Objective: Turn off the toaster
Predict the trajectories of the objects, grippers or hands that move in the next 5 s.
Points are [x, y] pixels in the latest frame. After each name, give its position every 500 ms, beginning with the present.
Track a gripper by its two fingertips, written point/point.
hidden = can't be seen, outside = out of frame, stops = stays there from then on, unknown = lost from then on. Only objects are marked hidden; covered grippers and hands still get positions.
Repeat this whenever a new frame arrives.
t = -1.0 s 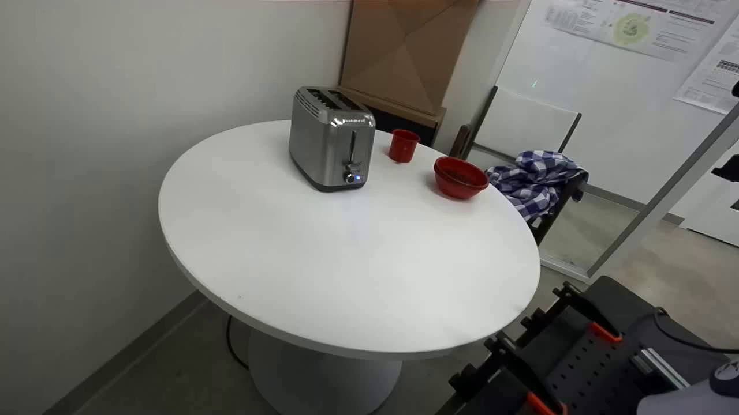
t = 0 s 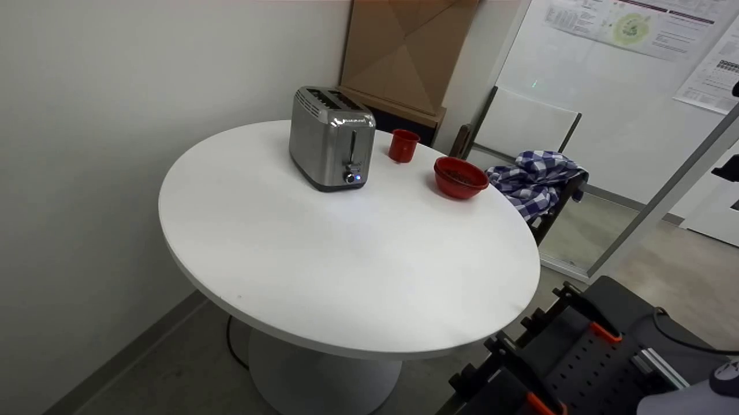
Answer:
toaster lever: [352, 166] [352, 166] [352, 166] [352, 166] [352, 166] [352, 166] [352, 166] [353, 160] [355, 151] [356, 141] [357, 139]
gripper: outside [488, 93]/[457, 102] [450, 138]/[422, 151] [416, 150]/[388, 162] [403, 161]/[376, 174] [396, 169]/[369, 183] [394, 174]/[367, 186] [389, 173]/[361, 183] [388, 172]/[360, 181] [389, 171]/[360, 180] [393, 189]/[365, 197]

